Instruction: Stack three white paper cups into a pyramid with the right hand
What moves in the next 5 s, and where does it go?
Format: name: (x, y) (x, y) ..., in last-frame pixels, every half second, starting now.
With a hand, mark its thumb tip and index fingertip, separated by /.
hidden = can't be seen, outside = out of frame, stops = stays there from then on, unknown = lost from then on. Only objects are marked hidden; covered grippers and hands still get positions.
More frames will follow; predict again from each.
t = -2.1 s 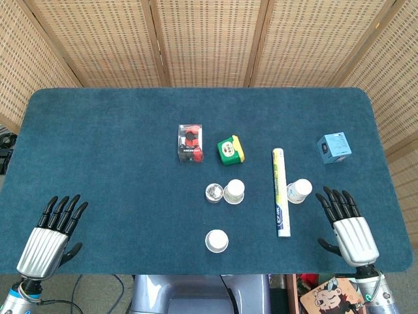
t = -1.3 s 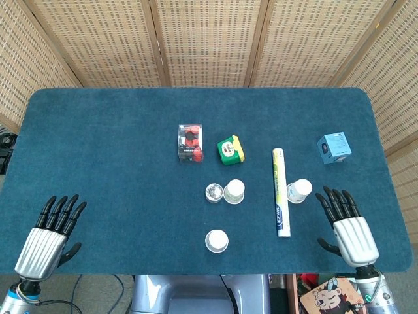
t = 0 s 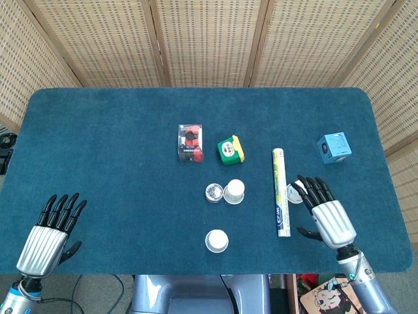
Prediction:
white paper cup: (217, 241) (217, 241) (217, 241) (217, 241) (217, 241) (217, 241) (217, 241) (219, 243) (221, 242) (236, 227) (255, 209)
right robot hand: (298, 229)/(293, 184) (274, 247)/(259, 202) (257, 254)/(239, 211) (244, 258)/(224, 217) (235, 256)/(216, 220) (229, 255)/(210, 222) (226, 254)/(210, 226) (223, 254)/(214, 234) (225, 252)/(216, 232) (240, 238)/(232, 218) (259, 220)/(253, 199)

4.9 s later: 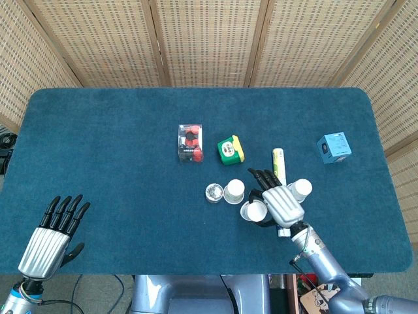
white paper cup: (253, 211) (261, 201) (261, 198) (257, 194) stops
left robot hand: (83, 244)/(89, 203) (84, 245)/(91, 205) (86, 245)/(93, 205) (85, 245)/(93, 205) (86, 245)/(94, 205) (87, 245)/(94, 205) (87, 245)/(94, 206) (86, 246)/(94, 206) (88, 247)/(97, 208) (90, 248)/(100, 209) (91, 248)/(100, 209)
right robot hand: (257, 222)/(251, 201) (264, 211)/(260, 190) (263, 207)/(259, 184) (259, 202)/(257, 181) (258, 200)/(256, 179) (257, 201)/(254, 177) (261, 201)/(255, 170) (280, 200)/(274, 165) (298, 200)/(297, 168) (298, 200)/(298, 170) (298, 198)/(298, 175)

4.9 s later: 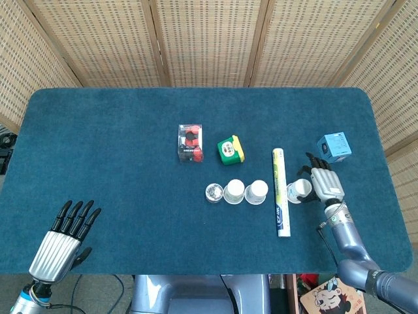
white paper cup: (299, 191) (299, 192) (298, 189) (294, 180) (278, 178) (255, 185) (251, 184) stops
right robot hand: (298, 198)/(298, 175) (297, 198)/(298, 178) (297, 196)/(298, 176) (293, 189)/(293, 168) (277, 188)/(275, 167) (255, 195)/(252, 174) (251, 193)/(248, 173) (251, 193)/(248, 172) (250, 193)/(246, 173) (251, 192)/(243, 154) (281, 194)/(276, 146)

